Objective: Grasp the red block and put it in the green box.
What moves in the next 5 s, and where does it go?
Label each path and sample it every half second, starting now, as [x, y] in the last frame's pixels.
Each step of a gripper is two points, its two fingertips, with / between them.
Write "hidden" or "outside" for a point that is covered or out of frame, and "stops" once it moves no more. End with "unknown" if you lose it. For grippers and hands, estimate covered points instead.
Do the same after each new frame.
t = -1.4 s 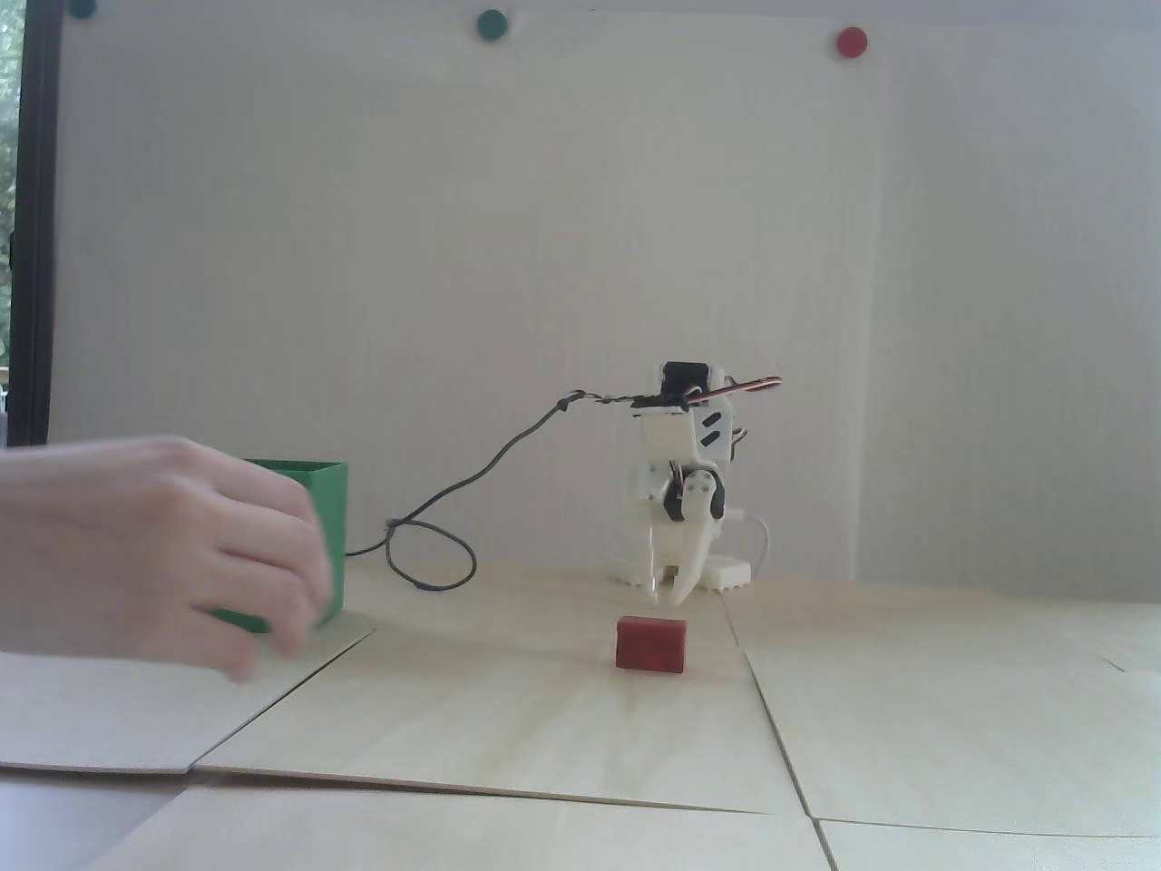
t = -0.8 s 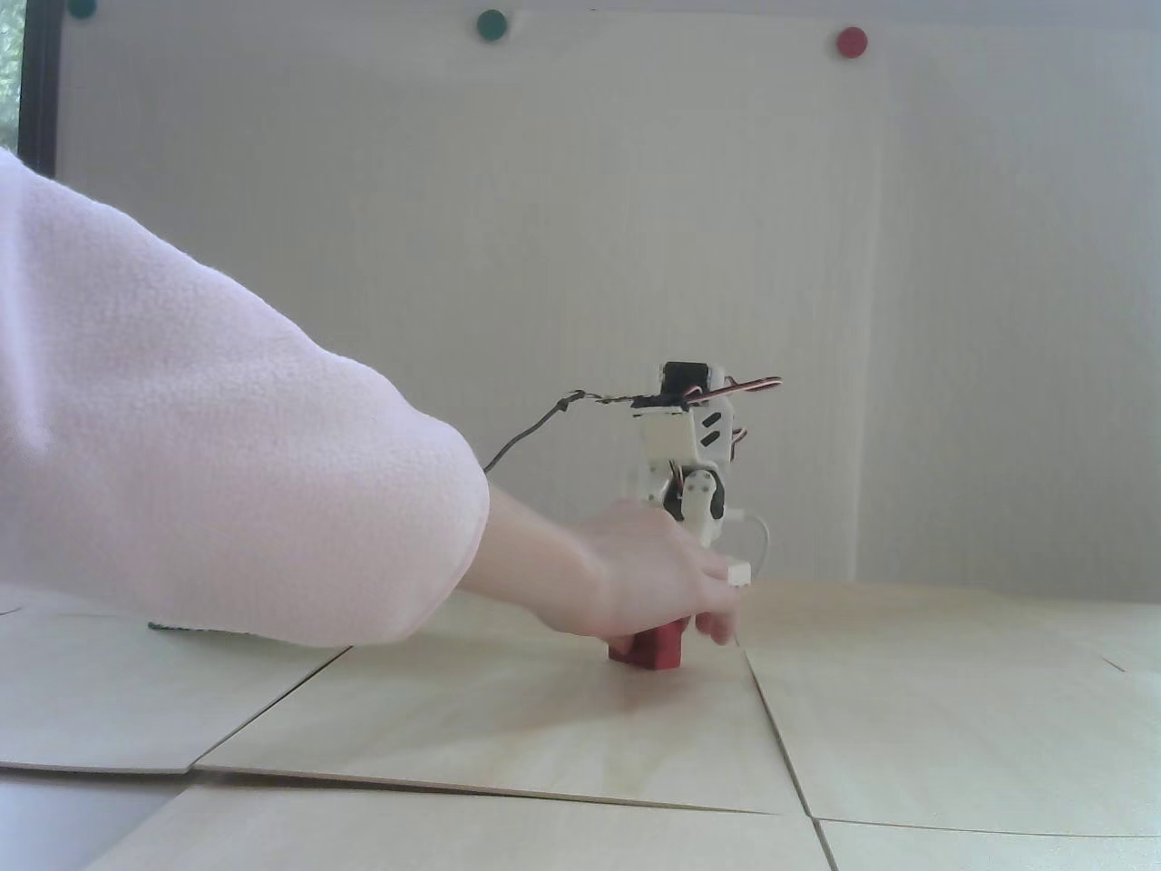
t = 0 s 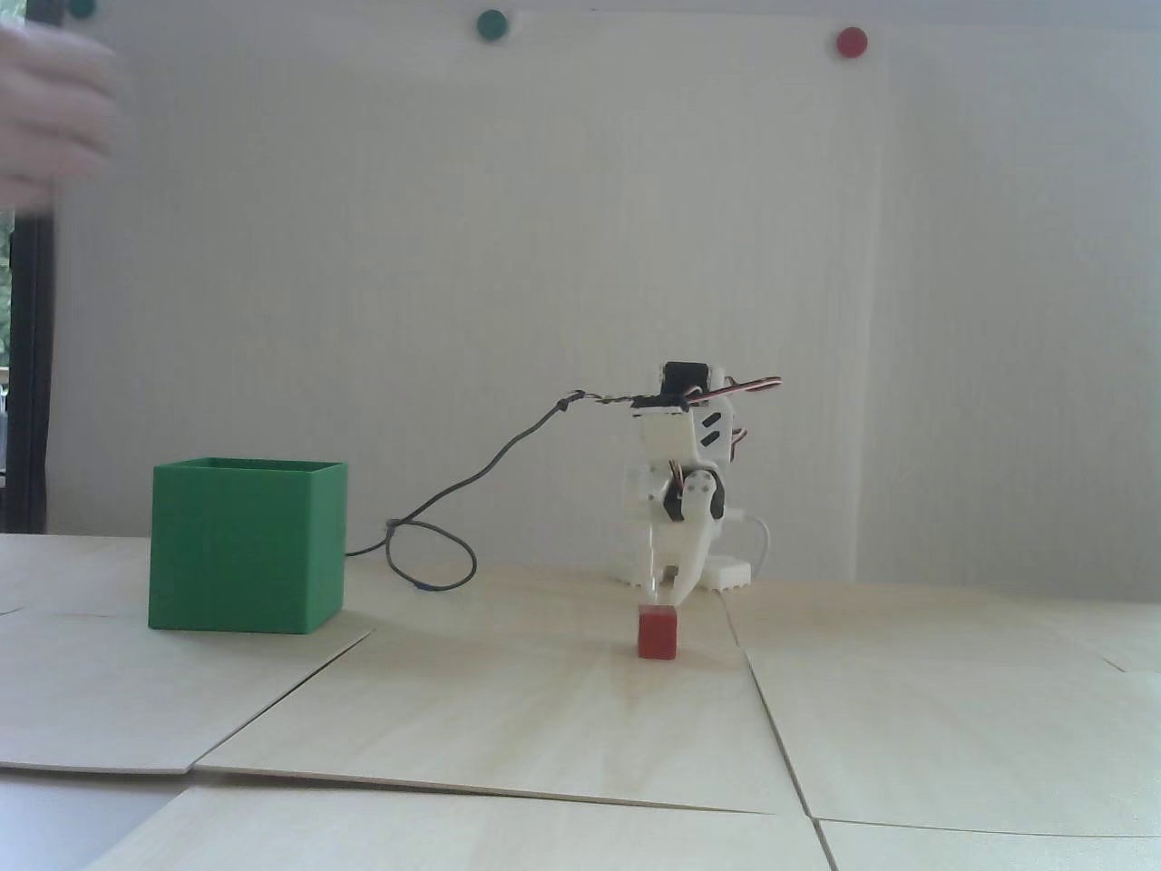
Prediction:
gripper: [666, 600]/[667, 600] [666, 600]/[667, 600] [666, 600]/[667, 600] [666, 600]/[667, 600] [669, 552]/[669, 552] [668, 496]/[668, 496] [657, 495]/[657, 495] [648, 558]/[648, 558] [649, 561]/[650, 561] [668, 572]/[721, 575] [666, 573]/[737, 573]

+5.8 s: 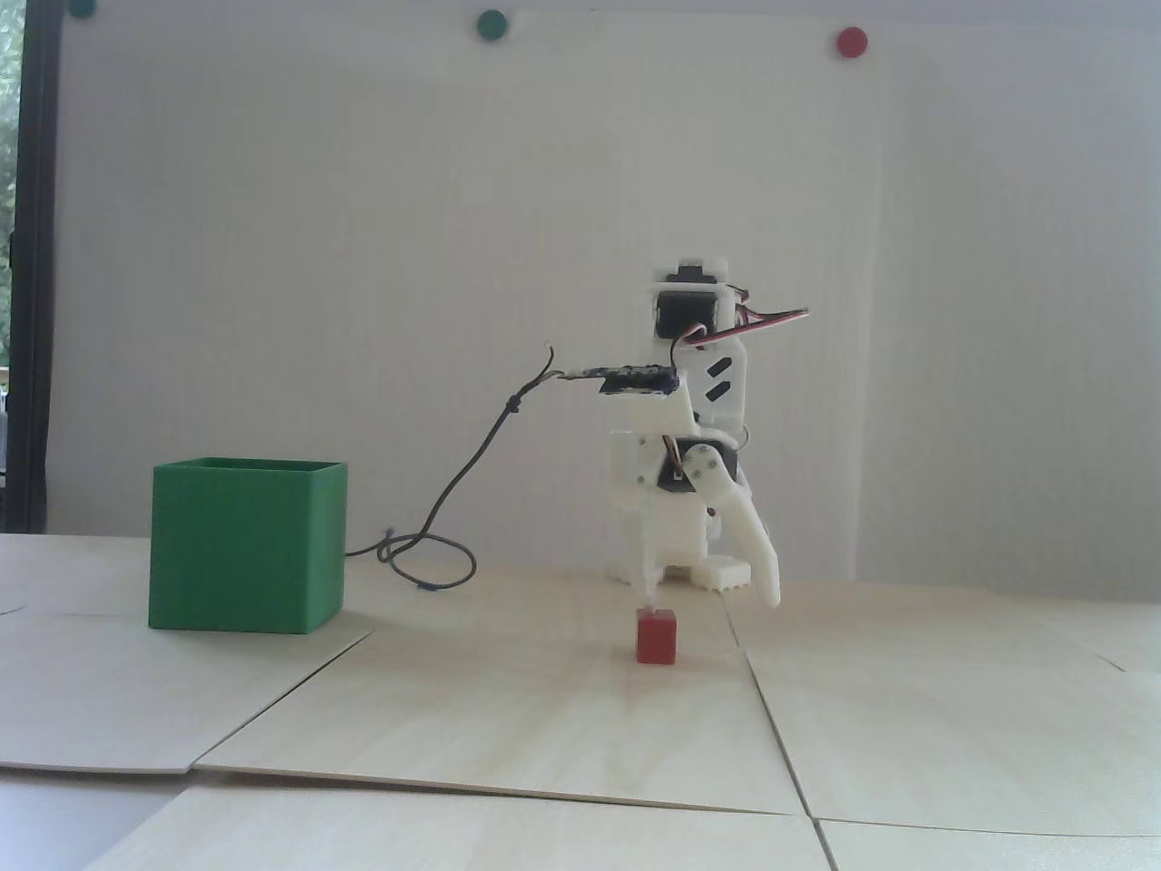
gripper: [664, 619]/[734, 621] [661, 607]/[729, 611] [664, 593]/[730, 599] [665, 593]/[730, 599] [672, 622]/[739, 628] [672, 622]/[738, 628] [680, 618]/[745, 627] [643, 616]/[705, 625] [628, 619]/[689, 625] [647, 621]/[710, 626] [621, 619]/[680, 625]

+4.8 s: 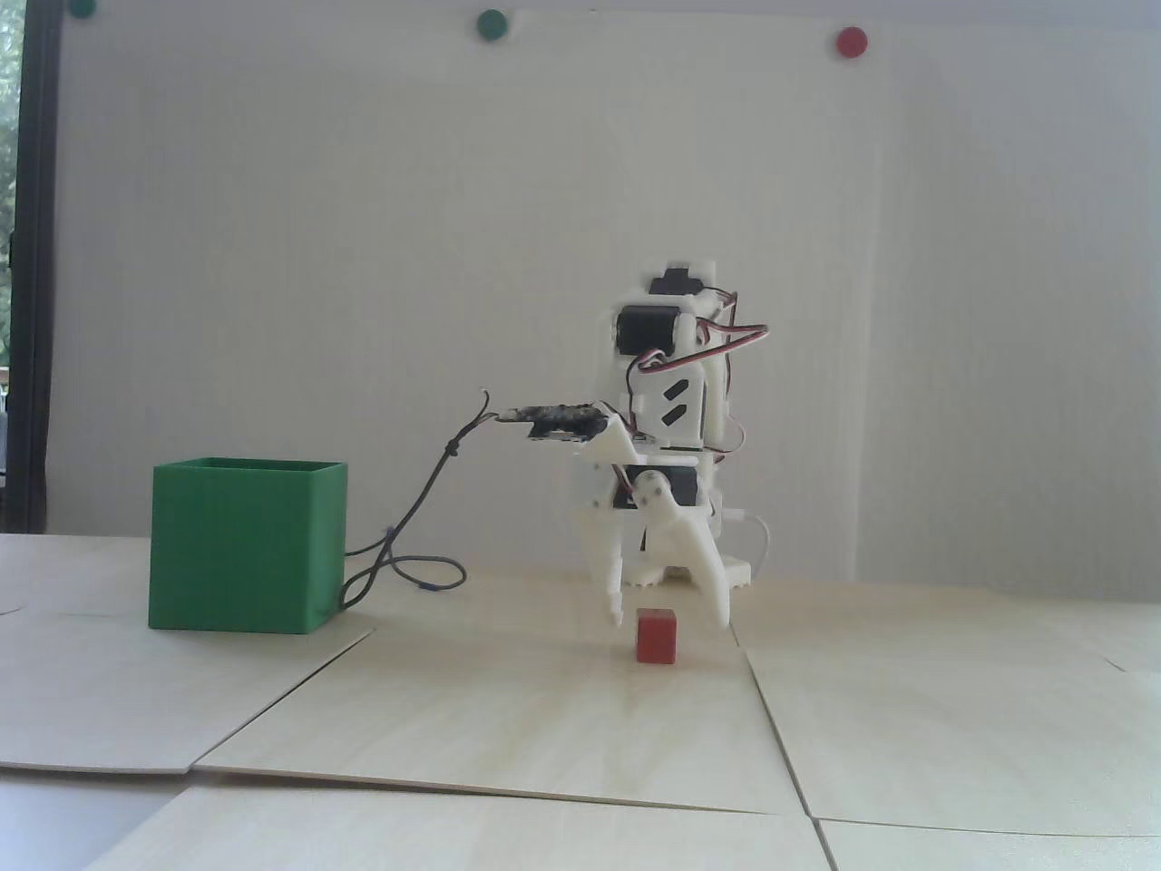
red block: [655, 637] [655, 637] [649, 635] [648, 635] [645, 637] [642, 641] [642, 641] [642, 641] [633, 636] [620, 630] [623, 630]
gripper: [630, 620]/[691, 625] [621, 619]/[670, 624] [621, 619]/[647, 621] [640, 621]/[698, 626] [660, 644]/[720, 649] [659, 639]/[717, 647] [616, 635]/[667, 641] [608, 634]/[652, 639] [609, 631]/[615, 632] [608, 634]/[643, 638] [609, 634]/[670, 640]

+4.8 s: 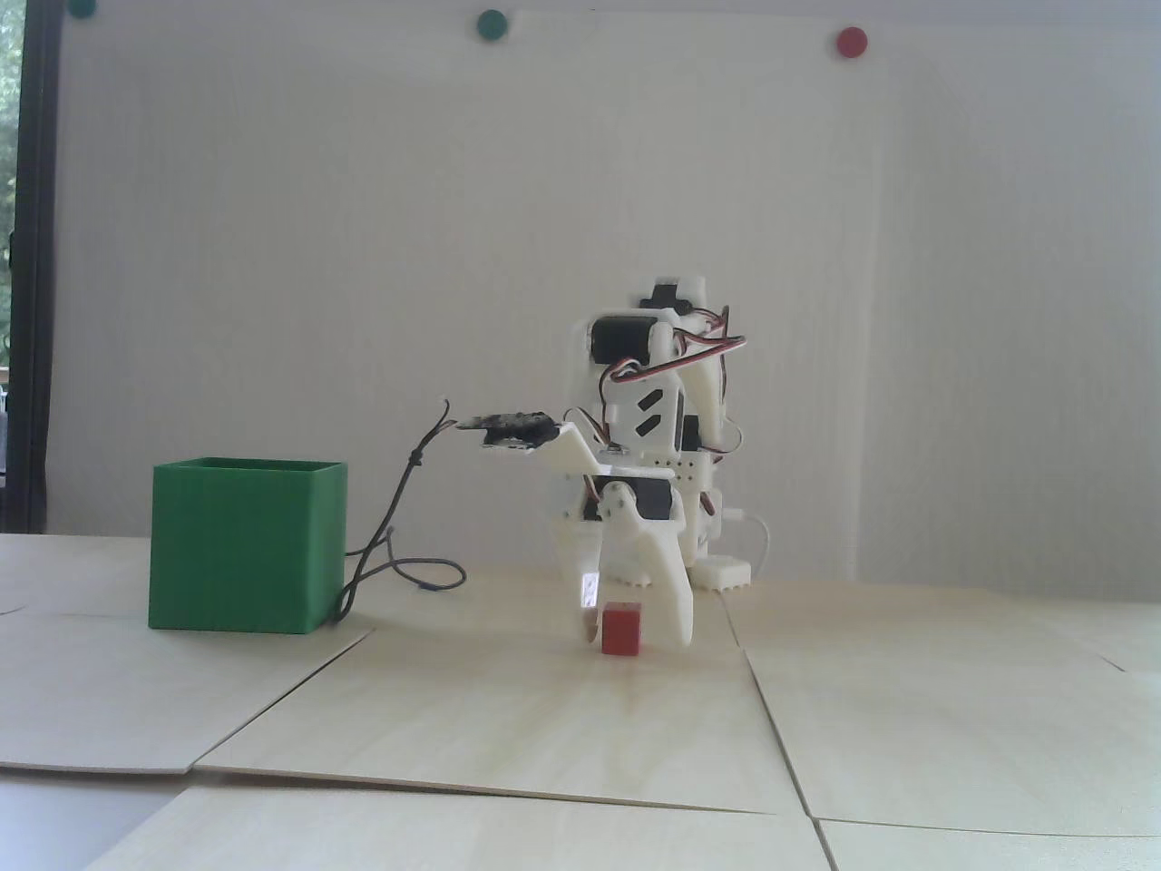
red block: [620, 630] [626, 631] [630, 631] [566, 485] [451, 313] [401, 277] [386, 281] [331, 231] [308, 206] [311, 205] [306, 225]
gripper: [607, 634]/[661, 639] [613, 635]/[680, 641] [623, 648]/[636, 649] [557, 555]/[566, 555] [450, 325]/[454, 321] [369, 262]/[371, 257] [379, 294]/[383, 289] [325, 242]/[328, 236] [298, 214]/[300, 207] stops

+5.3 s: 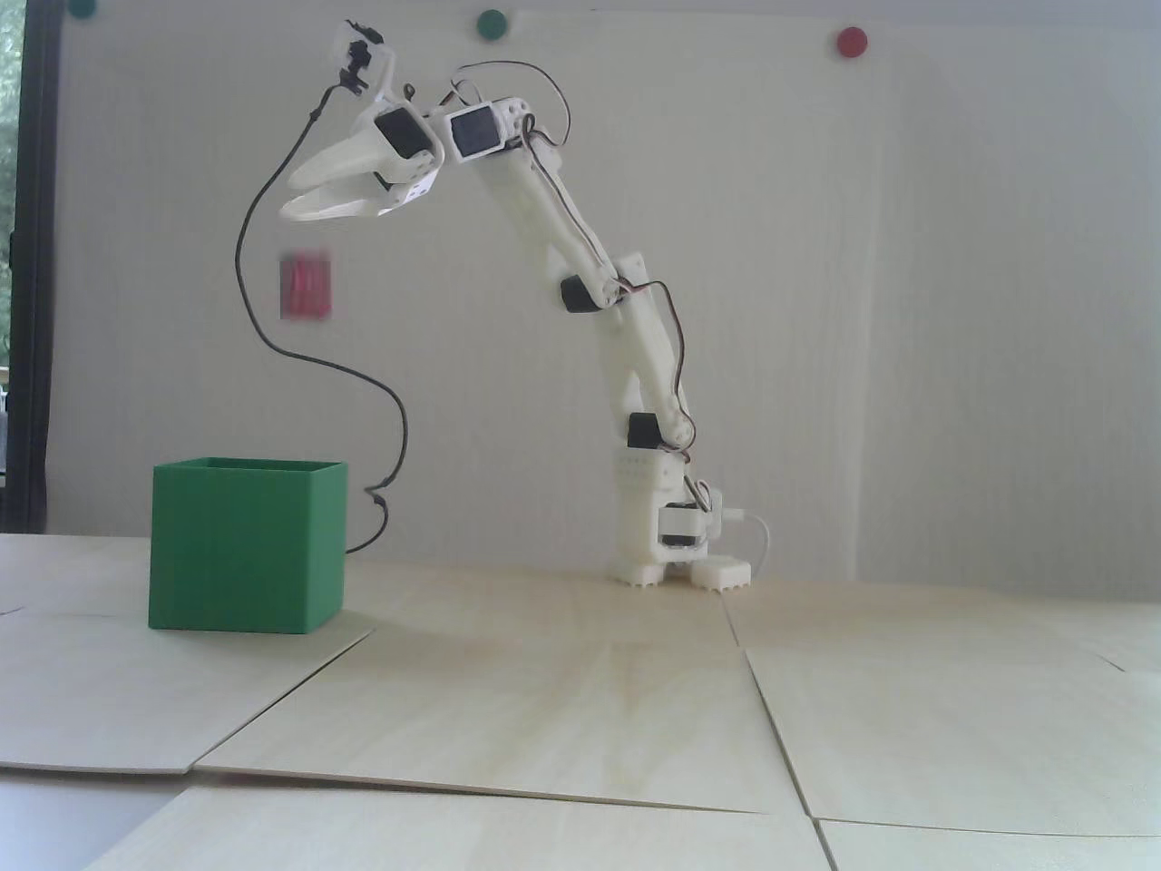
gripper: [303, 213]/[309, 197] [304, 213]/[309, 200] [323, 241]/[323, 241] [548, 335]/[548, 335] [659, 480]/[659, 480] [697, 529]/[697, 529] [688, 575]/[688, 575] [690, 581]/[690, 581] [677, 587]/[677, 587] stops

